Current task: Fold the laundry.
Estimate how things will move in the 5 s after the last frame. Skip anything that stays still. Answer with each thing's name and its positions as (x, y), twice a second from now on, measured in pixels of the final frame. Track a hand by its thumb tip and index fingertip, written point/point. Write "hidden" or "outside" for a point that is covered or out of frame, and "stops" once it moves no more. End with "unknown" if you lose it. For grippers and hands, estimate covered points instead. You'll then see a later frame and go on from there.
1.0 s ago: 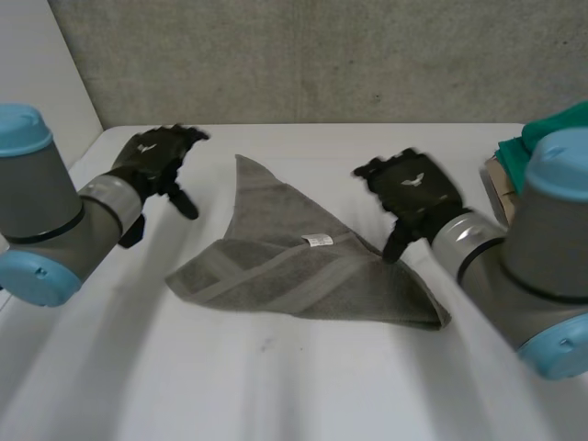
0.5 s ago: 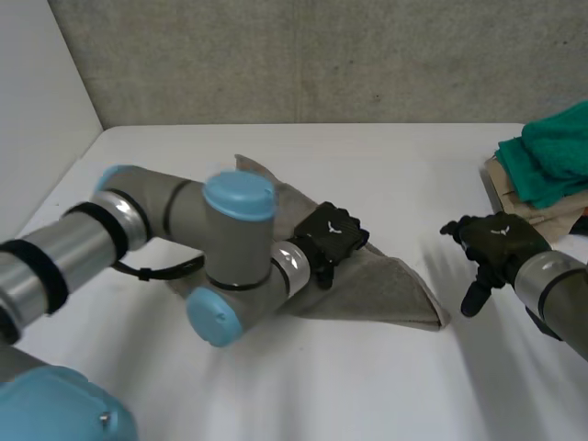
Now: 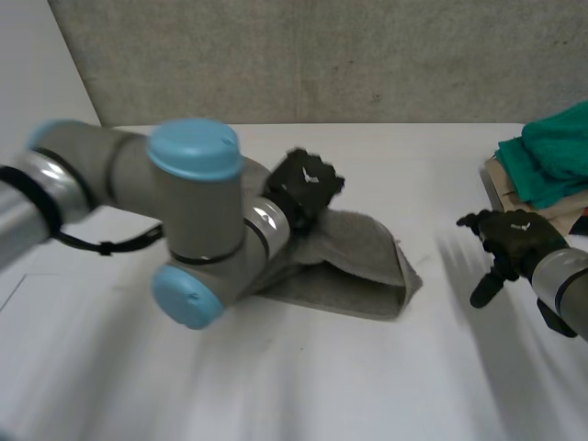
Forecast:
gray towel: (308, 246) (277, 211) (276, 242) (275, 266) (274, 266) (264, 253) (243, 223) (306, 214) (284, 89) (297, 207) (291, 215)
left robot hand: (311, 226)/(329, 208) (252, 139)/(268, 114) (211, 215)/(229, 185) (187, 271)/(208, 236) (218, 248)/(246, 216) (208, 228)/(230, 204) (167, 147)/(180, 123) (168, 233)/(174, 217) outside (172, 243)/(183, 224) (157, 244)/(166, 226)
right robot hand: (476, 303)/(458, 223) (328, 307)/(339, 248) (343, 294)/(322, 240) (369, 286)/(323, 233) (428, 300)/(387, 230) (426, 305)/(392, 244) (392, 258)/(385, 235) (476, 210)/(457, 188) outside (433, 247)/(411, 222) (430, 246)/(387, 214)

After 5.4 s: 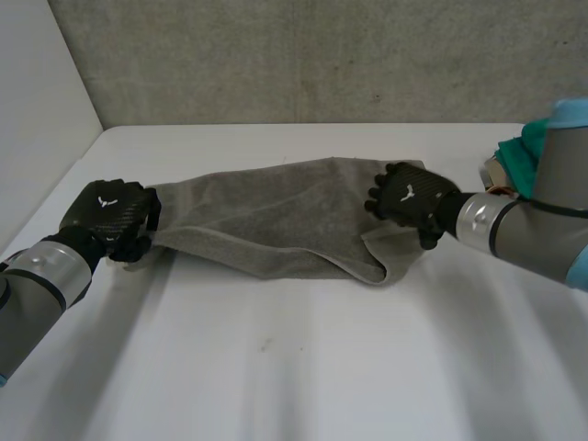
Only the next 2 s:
gray towel: (287, 220) (297, 247) (308, 274) (308, 249) (300, 189)
left robot hand: (145, 245)/(152, 228) (140, 284)/(151, 266) (134, 323)/(150, 304) (134, 286)/(149, 268) (136, 199)/(147, 182)
right robot hand: (428, 245)/(368, 207) (468, 271)/(423, 244) (508, 297)/(478, 281) (509, 266)/(489, 254) (484, 199)/(470, 185)

